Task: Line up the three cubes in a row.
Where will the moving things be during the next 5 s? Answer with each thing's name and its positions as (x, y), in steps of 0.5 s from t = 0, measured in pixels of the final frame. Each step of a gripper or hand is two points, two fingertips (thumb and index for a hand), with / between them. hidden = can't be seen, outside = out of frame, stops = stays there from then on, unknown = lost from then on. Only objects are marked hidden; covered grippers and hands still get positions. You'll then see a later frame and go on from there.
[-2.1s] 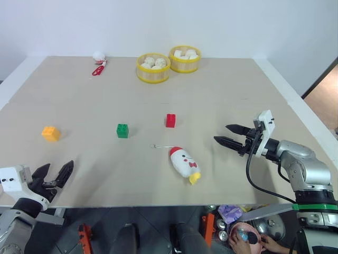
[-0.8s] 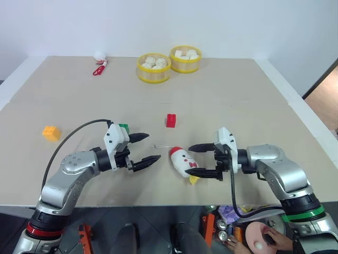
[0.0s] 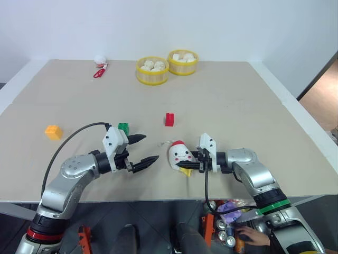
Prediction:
white plush chicken toy: (181, 157) (198, 145) (236, 105) (236, 105) (236, 108) (236, 108) (232, 109) stops
yellow cube block: (54, 132) (56, 131) (52, 134) (51, 134) (51, 134) (50, 135) (48, 136) stops
left gripper: (146, 136)/(159, 156) (153, 134)/(165, 154) (169, 132)/(179, 154) (174, 130)/(184, 152) (170, 130)/(181, 151) (165, 128)/(177, 148) (137, 133)/(152, 150) (128, 138)/(142, 156) (125, 140)/(140, 157) (119, 139)/(136, 153) (118, 139)/(135, 153)
right gripper: (182, 153)/(176, 164) (200, 142)/(192, 150) (238, 103)/(228, 108) (236, 101)/(223, 107) (240, 95)/(218, 102) (240, 94)/(217, 100) (206, 105)/(193, 117) (195, 118)/(185, 133) (191, 119)/(179, 133) (184, 118)/(170, 131) (178, 120)/(162, 131)
hand on the right: (245, 242)/(239, 232) outside (264, 244)/(264, 234) outside outside outside outside outside outside outside outside

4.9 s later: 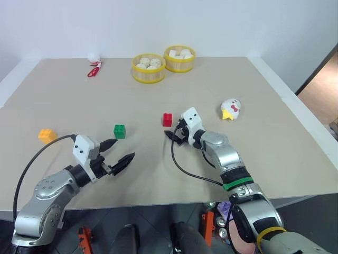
red cube block: (167, 120) (166, 120) (166, 120) (168, 116) (170, 112) (175, 122) (178, 137) (180, 151) stops
left gripper: (118, 139)/(135, 153) (118, 138)/(136, 151) (118, 138)/(136, 151) (116, 141)/(134, 155) (114, 144)/(131, 159) (112, 149)/(128, 164) (116, 148)/(130, 166) (121, 148)/(133, 168) (117, 146)/(130, 164) (112, 144)/(127, 159) (105, 143)/(122, 152)
right gripper: (180, 120)/(164, 131) (172, 119)/(155, 130) (172, 117)/(160, 124) (172, 114)/(163, 121) (173, 112)/(165, 118) (178, 121)/(173, 130) (180, 134)/(176, 144) (182, 147)/(180, 159) (190, 135)/(188, 149) (200, 119)/(198, 138) (202, 81)/(195, 101)

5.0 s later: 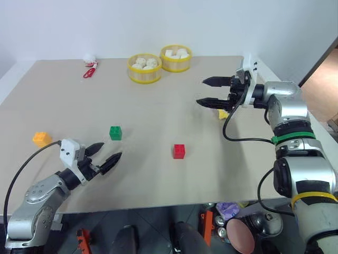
green cube block: (116, 133) (117, 132) (115, 133) (116, 133) (117, 134) (129, 139) (143, 144) (148, 146) (151, 149) (154, 151) (154, 151)
left gripper: (105, 143)/(122, 152) (95, 142)/(114, 148) (104, 133)/(123, 138) (108, 133)/(124, 138) (112, 132)/(124, 137) (125, 137)/(135, 143) (142, 142)/(149, 151) (148, 143)/(153, 154) (151, 145)/(155, 156) (154, 147)/(158, 158) (140, 140)/(144, 158)
right gripper: (202, 81)/(195, 101) (179, 91)/(174, 110) (180, 91)/(175, 111) (180, 93)/(176, 113) (181, 95)/(177, 116) (183, 110)/(182, 133) (186, 126)/(188, 152) (188, 129)/(190, 156) (189, 129)/(190, 156) (190, 129)/(190, 156) (189, 126)/(189, 153)

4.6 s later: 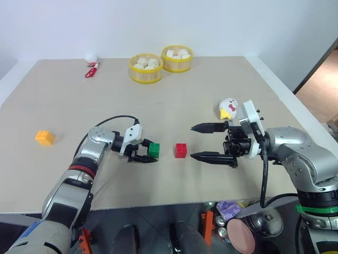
yellow cube block: (45, 138) (44, 138) (43, 139) (41, 140) (40, 140) (43, 139) (46, 137) (64, 133) (116, 138) (125, 149) (122, 150)
left gripper: (155, 144)/(158, 160) (136, 139)/(140, 157) (119, 133)/(127, 150) (83, 140)/(103, 144) (50, 144)/(73, 143) (36, 139)/(58, 139) (42, 138)/(57, 138) (59, 135)/(71, 137) (114, 137)/(121, 145) (123, 147)/(128, 157) (121, 148)/(125, 159)
right gripper: (190, 129)/(190, 155) (189, 126)/(189, 152) (185, 120)/(183, 145) (173, 114)/(168, 137) (168, 115)/(164, 139) (167, 115)/(163, 139) (168, 114)/(163, 138) (171, 115)/(167, 138) (182, 117)/(181, 141) (189, 123)/(190, 149) (190, 124)/(190, 150)

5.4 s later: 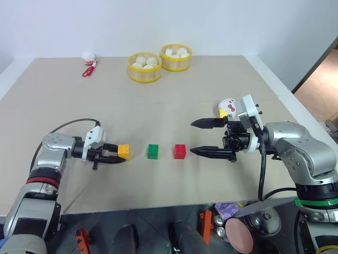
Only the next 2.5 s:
yellow cube block: (124, 152) (133, 151) (129, 151) stops
left gripper: (123, 149)/(126, 160) (132, 148)/(134, 159) (128, 148)/(131, 159) (128, 145)/(129, 161) (120, 143)/(119, 165) (104, 144)/(105, 165)

